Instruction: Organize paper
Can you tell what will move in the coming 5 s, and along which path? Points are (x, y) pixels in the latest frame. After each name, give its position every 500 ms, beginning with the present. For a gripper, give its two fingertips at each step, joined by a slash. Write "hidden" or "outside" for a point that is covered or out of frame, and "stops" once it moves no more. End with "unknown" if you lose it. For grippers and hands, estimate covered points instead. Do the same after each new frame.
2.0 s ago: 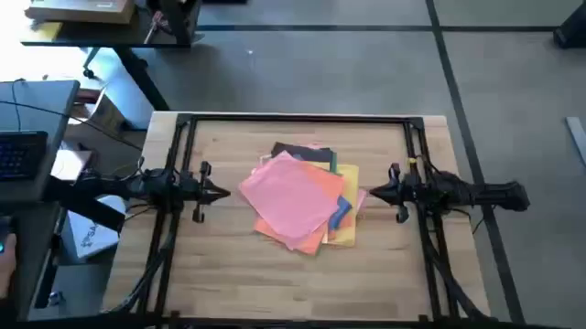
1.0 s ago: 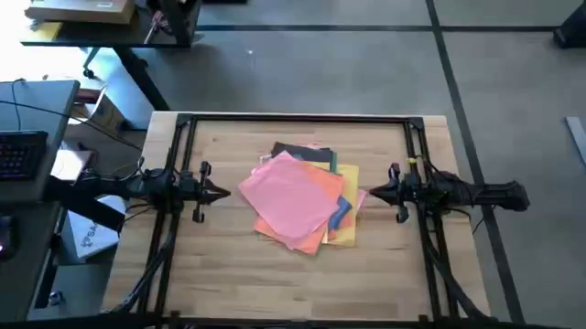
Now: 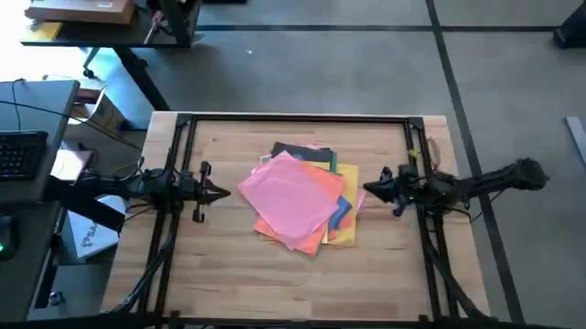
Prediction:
pink paper sheet: (287, 198) (287, 198) (287, 198) (286, 195) (284, 189) (282, 183) (284, 190) (284, 190) (283, 189) (283, 183) (285, 181)
orange paper sheet: (300, 205) (300, 205) (300, 205) (298, 201) (295, 196) (291, 190) (293, 196) (293, 196) (292, 195) (293, 190) (295, 183)
yellow paper sheet: (295, 199) (295, 199) (295, 199) (293, 196) (290, 190) (287, 185) (290, 192) (290, 192) (290, 191) (290, 187) (291, 180)
pile of assorted colored paper: (308, 193) (308, 193) (308, 193) (306, 190) (304, 186) (301, 182) (304, 188) (304, 188) (304, 188) (304, 186) (305, 182)
left gripper: (231, 194)/(231, 192) (231, 189)/(231, 187) (232, 183)/(232, 181) (236, 181)/(236, 179) (240, 183)/(240, 182) (245, 186)/(245, 184) stops
right gripper: (363, 185)/(363, 186) (331, 213)/(332, 217) (312, 229)/(316, 237) (307, 229)/(311, 238) (304, 224)/(306, 230) (300, 218)/(302, 222) (298, 227)/(299, 230) (285, 231)/(290, 245) (280, 234)/(287, 248) (278, 228)/(285, 241) (281, 222)/(285, 231)

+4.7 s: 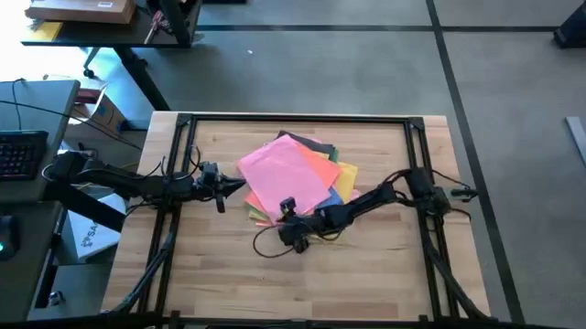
pink paper sheet: (284, 180) (286, 181) (287, 182) (287, 182) (287, 182) (287, 173) (288, 170) (292, 188) (314, 231) (361, 259) (381, 260)
orange paper sheet: (294, 186) (295, 180) (296, 177) (296, 177) (296, 177) (297, 175) (298, 169) stops
yellow paper sheet: (290, 184) (292, 177) (292, 175) (292, 175) (292, 175) (293, 173) (294, 167) stops
pile of assorted colored paper: (304, 185) (305, 180) (306, 178) (306, 178) (306, 178) (306, 176) (307, 171) stops
right gripper: (277, 223)/(284, 236) (283, 222)/(285, 227) (284, 224)/(286, 229) (283, 228)/(287, 237) (282, 232)/(288, 245) (278, 218)/(284, 229) (280, 210)/(282, 215) (290, 224)/(291, 225) (320, 262)/(320, 264) (348, 296)/(349, 297) (357, 301)/(358, 303)

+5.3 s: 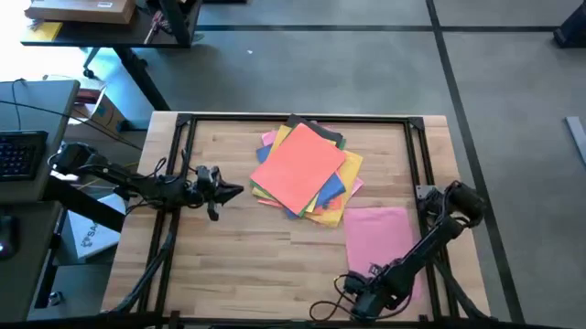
pink paper sheet: (382, 252) (382, 252) (382, 252) (383, 257) (384, 262) stops
left gripper: (244, 189)/(244, 187) (244, 189)/(244, 187) (244, 189)/(244, 187) (244, 189)/(244, 187) (244, 189)/(244, 187) (245, 191)/(245, 190) (256, 204)/(257, 201) (280, 220)/(283, 209) (289, 219)/(296, 206) (285, 215)/(290, 204) (272, 217)/(275, 206)
right gripper: (355, 293)/(357, 296) (341, 289)/(353, 302) (360, 271)/(367, 279) (364, 276)/(371, 283) (368, 281)/(374, 287) (366, 281)/(372, 288) (353, 271)/(362, 283) (346, 258)/(353, 277) stops

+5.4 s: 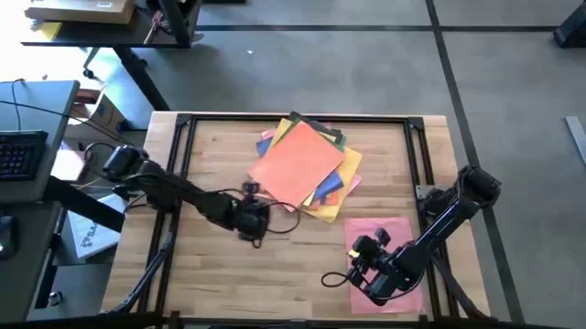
orange paper sheet: (296, 164) (296, 164) (296, 164) (296, 164) (286, 164) (242, 181) (219, 226) (218, 248) (218, 250) stops
left gripper: (262, 218)/(263, 208) (272, 222)/(275, 210) (282, 226)/(288, 211) (285, 219)/(289, 208) (279, 206)/(280, 204) (248, 219)/(249, 217) (234, 264)/(236, 262) (233, 286)/(236, 283) (230, 289)/(236, 282) (228, 284)/(236, 275) (226, 257)/(231, 253)

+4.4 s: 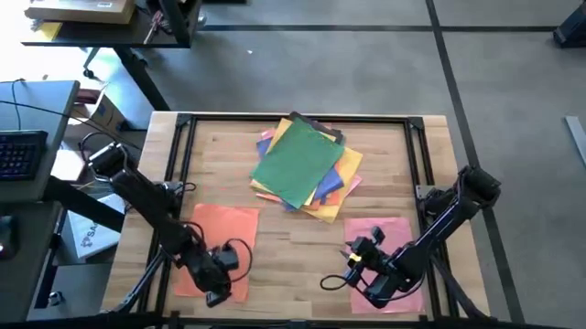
green paper sheet: (298, 162) (298, 162) (298, 162) (298, 162) (297, 161) (296, 160) (296, 161) (297, 190) (303, 237) (309, 252) (309, 252)
left gripper: (228, 292)/(237, 281) (227, 255)/(232, 250) (221, 266)/(226, 261) (229, 274)/(236, 266) (229, 274)/(236, 266) (229, 274)/(236, 265) (229, 273)/(236, 265) (232, 273)/(240, 261) (238, 273)/(246, 254) stops
right gripper: (340, 250)/(347, 278) (338, 249)/(346, 278) (338, 249)/(346, 278) (315, 238)/(320, 262) (307, 225)/(312, 244) (300, 213)/(303, 225) (295, 204)/(297, 210) (303, 231)/(304, 233) (318, 272)/(322, 279) (323, 267)/(331, 284) (315, 245)/(318, 250)

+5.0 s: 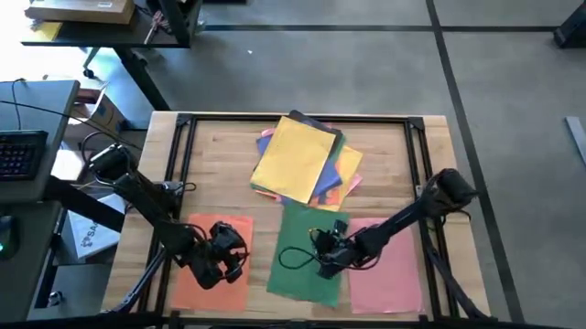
green paper sheet: (309, 252) (298, 263) stops
yellow paper sheet: (293, 159) (293, 159) (293, 159) (293, 159) (293, 159) (293, 159) (297, 171) (327, 190) (354, 186) (362, 175) (362, 175)
right gripper: (315, 245)/(318, 250) (306, 250)/(308, 256) (304, 237)/(308, 247) (303, 224)/(309, 239) (301, 207)/(306, 219) (300, 198)/(302, 203) (309, 205)/(311, 207) (339, 220)/(340, 222) (357, 219)/(358, 220) (357, 212)/(368, 218) (346, 203)/(357, 211)

